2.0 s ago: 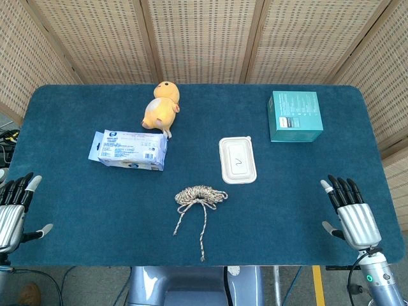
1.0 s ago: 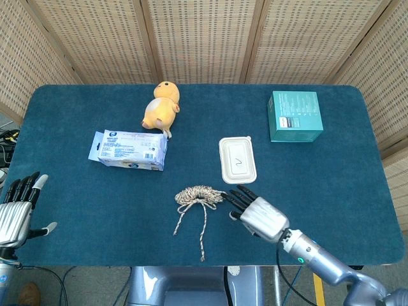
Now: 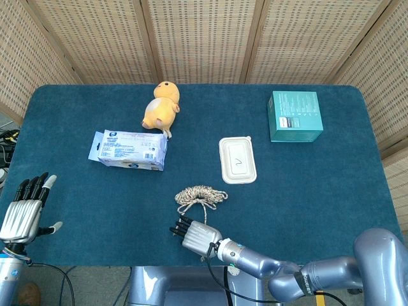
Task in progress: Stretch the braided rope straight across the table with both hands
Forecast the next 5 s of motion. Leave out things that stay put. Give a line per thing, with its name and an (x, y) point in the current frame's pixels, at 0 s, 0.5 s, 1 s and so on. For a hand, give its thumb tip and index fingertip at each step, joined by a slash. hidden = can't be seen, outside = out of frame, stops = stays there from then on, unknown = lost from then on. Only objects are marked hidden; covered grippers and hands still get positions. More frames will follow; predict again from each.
left robot hand: (61, 222)/(55, 176) (61, 222)/(55, 176) (62, 223)/(56, 177) (63, 223)/(57, 177) (63, 224)/(58, 177) (63, 224)/(58, 178) (63, 224)/(58, 177) (63, 225)/(59, 178) (64, 225)/(60, 178) (75, 224)/(76, 178) (134, 218)/(148, 195)
right robot hand: (187, 242)/(172, 231) (193, 245)/(179, 235) (212, 235)/(200, 222) (232, 224)/(221, 209) (253, 217)/(243, 197) (254, 216)/(249, 203) (246, 221)/(243, 210) (244, 219)/(242, 212) (244, 215)/(242, 211) (243, 214)/(242, 210) (243, 212)/(241, 208)

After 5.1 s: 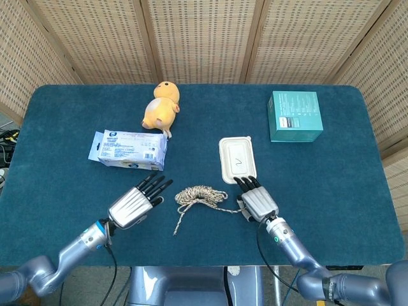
braided rope: (203, 200) (203, 200) (203, 200) (203, 200) (203, 200) (203, 200) (203, 200) (203, 200) (204, 199) (200, 197) (193, 198)
left robot hand: (146, 217)/(163, 198) (172, 221)/(183, 214) (178, 230)/(190, 224) (183, 232)/(194, 229) (184, 233)/(194, 230) (185, 233)/(194, 232) (186, 233)/(192, 233) (185, 232)/(191, 231) (171, 220)/(177, 218) (131, 198)/(137, 194) (97, 189)/(104, 175)
right robot hand: (243, 212)/(241, 208) (243, 212)/(242, 208) (244, 211)/(243, 208) (245, 212)/(244, 208) (246, 212)/(244, 208) (246, 212)/(245, 209) (246, 212)/(245, 209) (247, 212)/(246, 209) (252, 207)/(250, 203) (269, 195)/(267, 191) (287, 190)/(283, 178)

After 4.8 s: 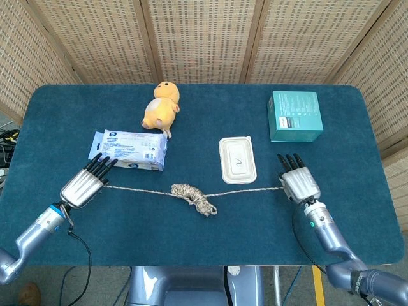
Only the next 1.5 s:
left robot hand: (101, 187)/(106, 183) (92, 191)/(101, 164) (67, 200)/(71, 157) (38, 211)/(31, 164)
right robot hand: (285, 189)/(283, 185) (290, 192)/(284, 166) (304, 200)/(298, 160) (322, 208)/(318, 168)

